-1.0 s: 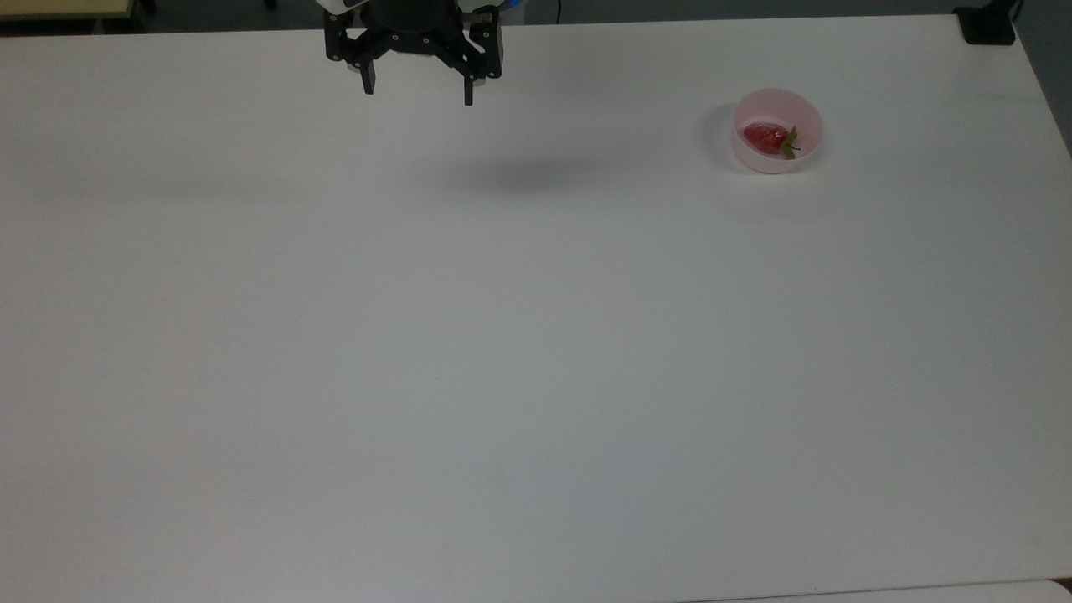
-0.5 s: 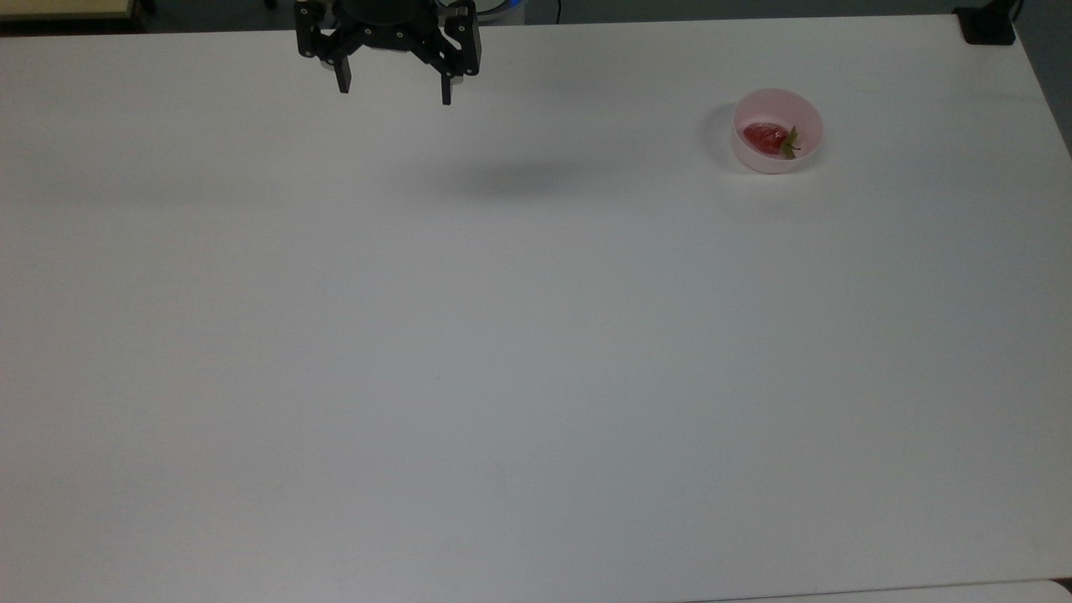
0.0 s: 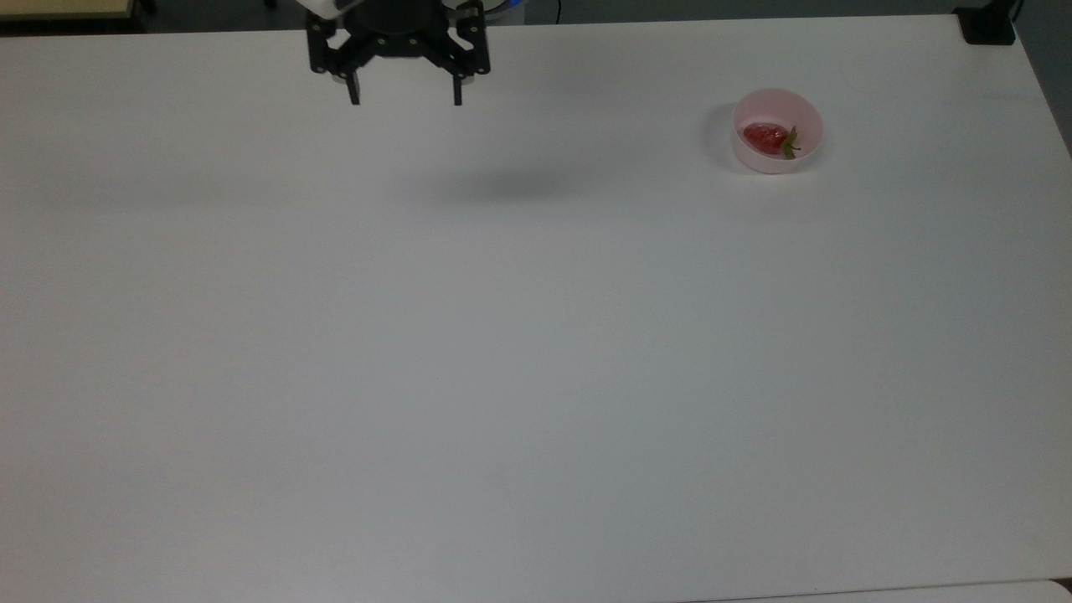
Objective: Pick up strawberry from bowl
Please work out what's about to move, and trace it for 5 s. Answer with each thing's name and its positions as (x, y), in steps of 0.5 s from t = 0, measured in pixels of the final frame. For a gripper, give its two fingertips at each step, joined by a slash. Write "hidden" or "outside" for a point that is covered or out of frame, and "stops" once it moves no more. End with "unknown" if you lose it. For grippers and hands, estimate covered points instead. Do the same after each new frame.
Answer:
red strawberry with green leaves: (771, 139) (771, 139) (771, 139) (771, 139) (771, 140) (771, 139) (775, 136) (782, 121) (687, 113) (414, 186) (365, 237)
gripper: (358, 94)/(451, 96) (565, 115)/(642, 91) (723, 98)/(765, 66) (764, 135)/(792, 104) (758, 154)/(785, 124) (763, 151)/(787, 123) (767, 146)/(781, 130) (787, 133)/(802, 116) (708, 104)/(733, 90) (390, 187)/(423, 178) (346, 240)/(375, 233)

